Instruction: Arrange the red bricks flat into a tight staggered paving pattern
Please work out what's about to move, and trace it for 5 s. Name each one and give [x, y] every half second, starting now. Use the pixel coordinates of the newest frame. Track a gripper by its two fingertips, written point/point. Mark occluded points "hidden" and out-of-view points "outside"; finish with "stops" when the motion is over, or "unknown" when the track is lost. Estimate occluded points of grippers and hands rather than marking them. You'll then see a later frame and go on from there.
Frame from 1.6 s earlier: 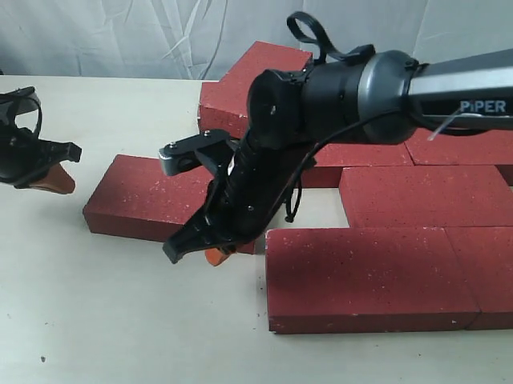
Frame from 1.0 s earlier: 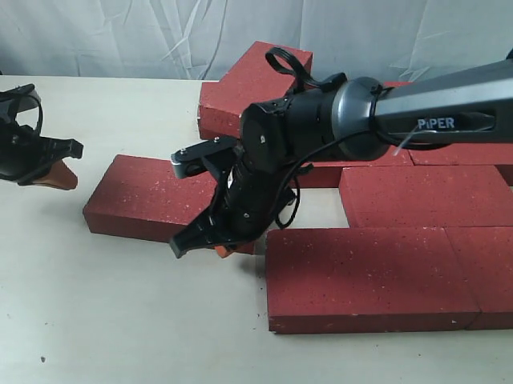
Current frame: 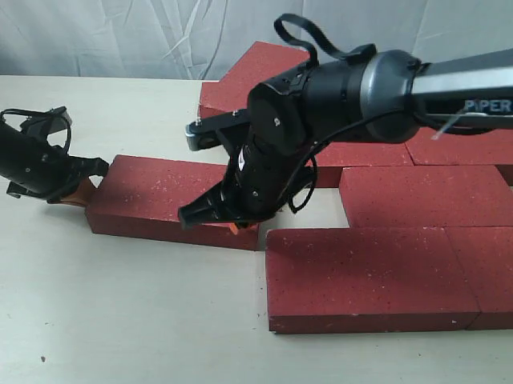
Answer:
robot's left gripper: [101, 204]/[102, 204] [107, 216]/[107, 216] [99, 222]/[99, 222] [98, 221]/[98, 220] [96, 215]/[96, 215] [96, 214]/[96, 214] [96, 214]/[96, 214] [99, 218]/[99, 218] [100, 228]/[100, 228] [79, 222]/[80, 222] [84, 217]/[84, 217]
robot's right gripper: [234, 230]/[234, 230] [235, 205]/[235, 205] [239, 203]/[239, 203] [243, 231]/[243, 231] [244, 245]/[244, 245] [247, 247]/[247, 247] [247, 218]/[247, 218] [249, 216]/[249, 216] [251, 213]/[251, 213] [291, 176]/[291, 176] [260, 251]/[260, 251]

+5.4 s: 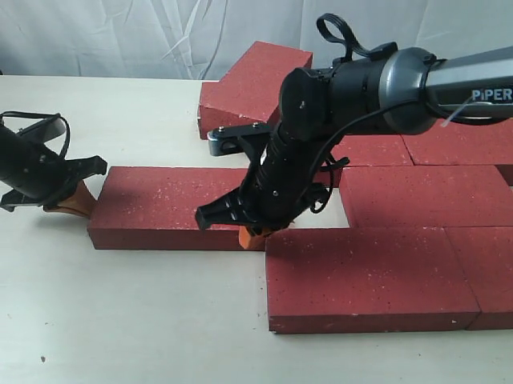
red brick: [180, 208] [180, 208] [185, 208] [190, 208] [207, 208] [231, 209] [252, 209] [264, 209] stops
robot's left gripper: [97, 214]/[97, 214] [97, 214]/[97, 214] [97, 214]/[97, 214] [107, 215]/[107, 215] [123, 216]/[123, 216] [149, 218]/[149, 218] [170, 219]/[170, 219] [186, 218]/[186, 218] [167, 214]/[168, 214] [149, 152]/[149, 152] [162, 125]/[162, 125]
robot's right gripper: [243, 243]/[243, 243] [244, 247]/[244, 247] [242, 243]/[242, 243] [223, 187]/[223, 187] [221, 179]/[221, 179] [220, 176]/[220, 176] [220, 176]/[220, 176] [220, 176]/[220, 176] [220, 174]/[220, 174] [308, 119]/[308, 119] [337, 69]/[337, 69]

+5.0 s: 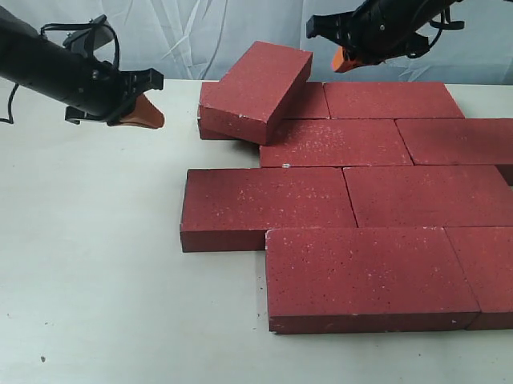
red brick: [256, 93] [256, 93] [256, 93] [256, 92] [254, 89] [247, 89] [245, 90] [237, 84] [228, 76] [177, 44] [153, 74]
robot's left gripper: [162, 125]/[162, 125] [197, 118]/[197, 118] [214, 116]/[214, 116] [219, 121]/[219, 121] [182, 101]/[182, 101] [185, 107]/[185, 107] [185, 107]/[185, 107] [187, 114]/[187, 113] [157, 93]/[157, 93] [80, 61]/[80, 61] [57, 101]/[58, 100]
robot's right gripper: [337, 69]/[337, 69] [341, 42]/[341, 42] [327, 39]/[327, 39] [334, 35]/[334, 35] [331, 43]/[331, 43] [313, 55]/[313, 55] [313, 46]/[313, 46] [310, 69]/[310, 69] [299, 55]/[299, 55] [243, 11]/[243, 11] [219, 61]/[219, 61]

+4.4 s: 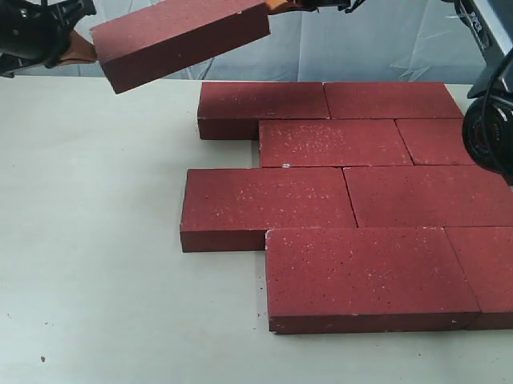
red brick: [182, 38] [158, 68] [133, 97] [115, 122] [118, 131] [120, 140] [118, 150] [118, 154] [122, 154] [143, 153] [164, 153]
robot's left gripper: [97, 56]/[97, 56] [61, 101]/[61, 101] [42, 88]/[42, 88] [42, 102]/[42, 102] [46, 121]/[46, 121] [47, 143]/[47, 143] [41, 148]/[42, 148] [38, 147]/[38, 147] [39, 148]/[40, 148] [62, 147]/[63, 147] [92, 145]/[93, 145]
robot's right gripper: [259, 10]/[259, 10] [219, 41]/[219, 41] [201, 123]/[201, 123] [190, 133]/[190, 133] [192, 148]/[192, 148] [195, 154]/[195, 154] [195, 155]/[195, 155] [213, 154]/[213, 154] [220, 130]/[220, 130] stops

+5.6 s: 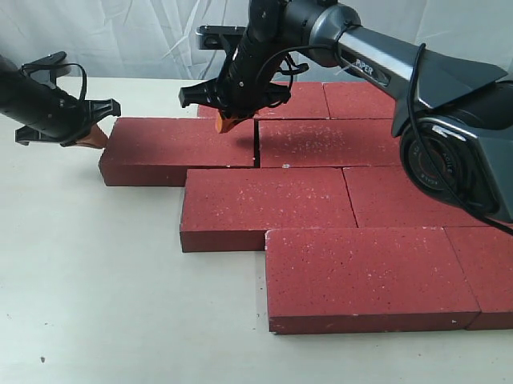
robot's left gripper: [105, 142]/[105, 142] [105, 143]/[105, 143] [107, 149]/[108, 149] [110, 152]/[110, 152] [84, 131]/[85, 131] [64, 130]/[64, 130] [63, 122]/[63, 122] [60, 143]/[61, 143] [38, 136]/[39, 136] stops
robot's right gripper: [219, 129]/[219, 129] [219, 129]/[219, 129] [219, 129]/[219, 129] [219, 129]/[219, 129] [224, 141]/[224, 141] [217, 118]/[217, 118] [196, 103]/[196, 103] [307, 124]/[307, 124] [441, 127]/[441, 127] outside outside

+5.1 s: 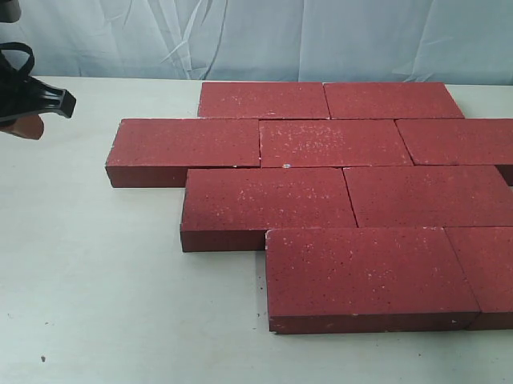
robot's left gripper: [37, 132]/[38, 132] [36, 132]/[37, 132] [34, 132]/[35, 132] [34, 132]/[34, 132] [34, 131]/[35, 131] [41, 111]/[42, 111] [42, 110]/[42, 110] [42, 110]/[42, 110] [15, 74]/[16, 74] outside outside

